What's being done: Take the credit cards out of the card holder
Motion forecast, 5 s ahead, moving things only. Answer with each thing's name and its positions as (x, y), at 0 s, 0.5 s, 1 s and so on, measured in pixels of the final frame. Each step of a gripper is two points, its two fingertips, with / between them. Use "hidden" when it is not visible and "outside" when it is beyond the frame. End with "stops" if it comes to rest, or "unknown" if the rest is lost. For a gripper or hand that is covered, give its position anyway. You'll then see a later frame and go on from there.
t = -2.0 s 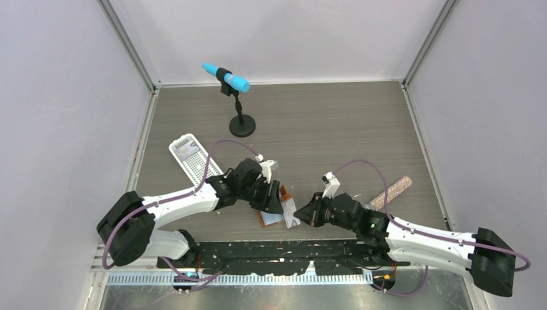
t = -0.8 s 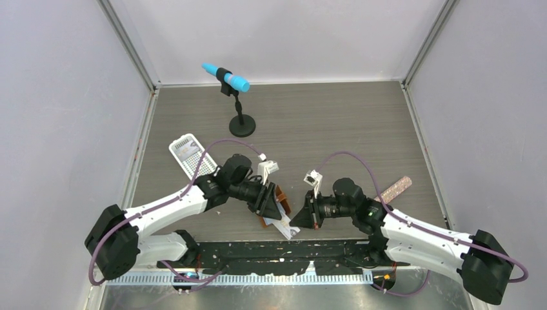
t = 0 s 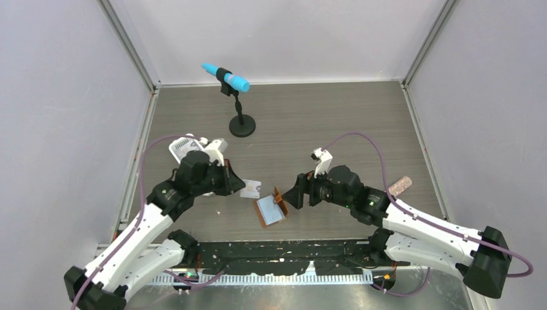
pale patterned credit card: (250, 188) (205, 178) (188, 152) (186, 150) (186, 147) (185, 146) (185, 145) (185, 147) (185, 149) hidden (185, 149)
robot's left gripper: (244, 184)/(245, 184) (205, 175)/(206, 175) (176, 164)/(176, 163) (171, 149)/(172, 148) (175, 140)/(175, 140) (177, 142)/(178, 142) (176, 142)/(178, 140) (174, 143)/(178, 139) (173, 142)/(178, 137) (213, 152)/(219, 149) (254, 207)/(259, 207)
robot's right gripper: (283, 197)/(298, 189) (267, 205)/(286, 195) (276, 208)/(285, 204) (275, 206)/(284, 201) (274, 209)/(284, 204) (274, 209)/(284, 204) (274, 208)/(285, 204) (274, 208)/(285, 203) (275, 208)/(285, 204) (281, 208)/(286, 206) (292, 210)/(300, 209)

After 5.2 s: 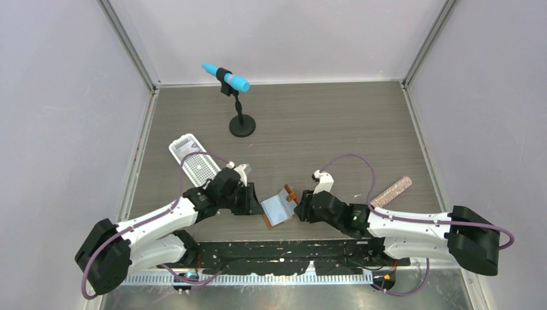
brown card holder: (279, 206) (279, 206) (280, 206) (286, 208) (289, 209) (290, 210) (292, 210) (293, 210) stops
robot's left gripper: (257, 211)/(263, 211) (257, 210)/(263, 210) (257, 209)/(263, 209) (256, 208)/(264, 208) (262, 208)/(270, 208) (263, 209)/(271, 209) (272, 209)/(276, 209) stops
robot's right gripper: (295, 209)/(303, 208) (291, 204)/(300, 203) (291, 196)/(296, 195) (302, 207)/(303, 207) (305, 206)/(306, 206) (307, 208)/(307, 208) (308, 208)/(308, 209) (308, 202)/(317, 204) (291, 200)/(302, 199) (277, 211)/(291, 208) (277, 213)/(291, 211)

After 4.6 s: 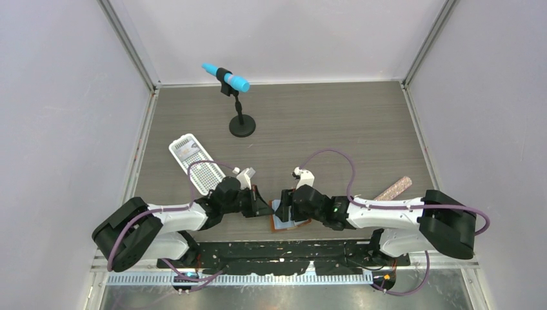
robot's right gripper: (277, 213)/(291, 210) (277, 213)/(292, 211) (279, 214)/(293, 212) (295, 212)/(309, 210) (308, 207)/(322, 206) (281, 209)/(294, 206) (277, 216)/(292, 212) (276, 218)/(292, 214) (276, 220)/(292, 215) (280, 218)/(296, 213) (291, 214)/(307, 210)

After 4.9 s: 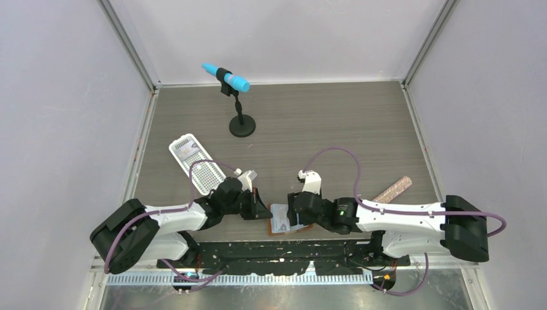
robot's left gripper: (271, 214)/(272, 214) (265, 212)/(270, 212) (264, 207)/(269, 208) (272, 213)/(276, 213) (277, 214)/(280, 214) (282, 214)/(286, 214) (284, 214)/(289, 214) stops
robot's right gripper: (288, 214)/(305, 210) (301, 214)/(317, 210) (287, 211)/(298, 208) (284, 210)/(292, 208) (297, 215)/(303, 214) (298, 215)/(303, 214) (299, 216)/(304, 215) (291, 212)/(295, 212) (301, 215)/(304, 215) stops

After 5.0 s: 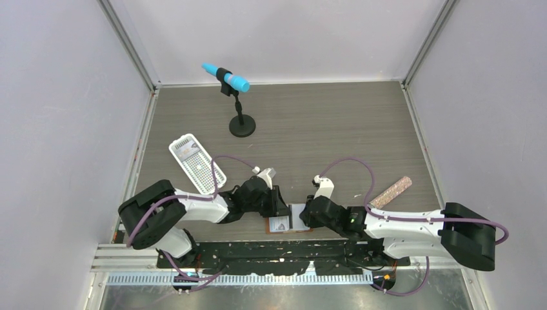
credit card with black stripe: (297, 217) (299, 218) (302, 218) (301, 218) (300, 218) (300, 218) (299, 218) (297, 218) (285, 214) (276, 208) (272, 201)
robot's left gripper: (287, 212)/(291, 212) (289, 213)/(293, 212) (292, 214)/(294, 213) (293, 215)/(293, 215) (288, 215)/(290, 214) (288, 215)/(293, 214) (290, 215)/(293, 214) (290, 214)/(290, 214) (277, 210)/(278, 210) (267, 204)/(268, 204) (266, 199)/(267, 198)
robot's right gripper: (301, 215)/(303, 215) (300, 215)/(302, 215) (299, 215)/(301, 215) (299, 216)/(302, 216) (305, 218)/(309, 217) (302, 217)/(306, 217) (300, 217)/(305, 217) (303, 218)/(308, 218) (305, 216)/(311, 216) (295, 204)/(303, 200) (284, 211)/(290, 196)

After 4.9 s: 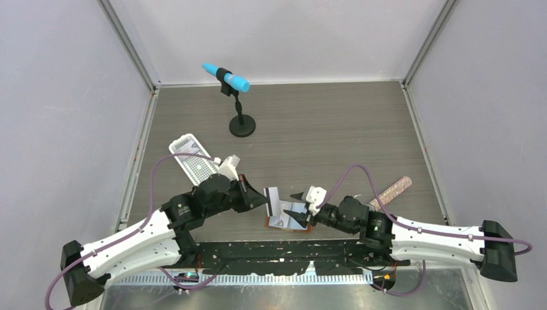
credit card with black stripe: (272, 201) (272, 201) (273, 201) (277, 196) (285, 183) (290, 179) (288, 187) (285, 196) (283, 196) (240, 165) (199, 152)
robot's left gripper: (267, 198)/(267, 198) (267, 200)/(267, 200) (267, 199)/(267, 199) (261, 198)/(268, 193) (251, 194)/(262, 196) (261, 187)/(270, 189) (271, 189)/(278, 191) (274, 190)/(277, 192) (273, 191)/(274, 191) (236, 161)/(236, 161) (187, 150)/(187, 150)
robot's right gripper: (284, 210)/(290, 195) (280, 216)/(284, 198) (280, 215)/(282, 204) (283, 200)/(283, 200) (293, 190)/(293, 190) (297, 189)/(298, 189) (296, 196)/(296, 196) (294, 203)/(294, 203) (293, 206)/(297, 198) (292, 205)/(306, 196) (297, 204)/(313, 197)

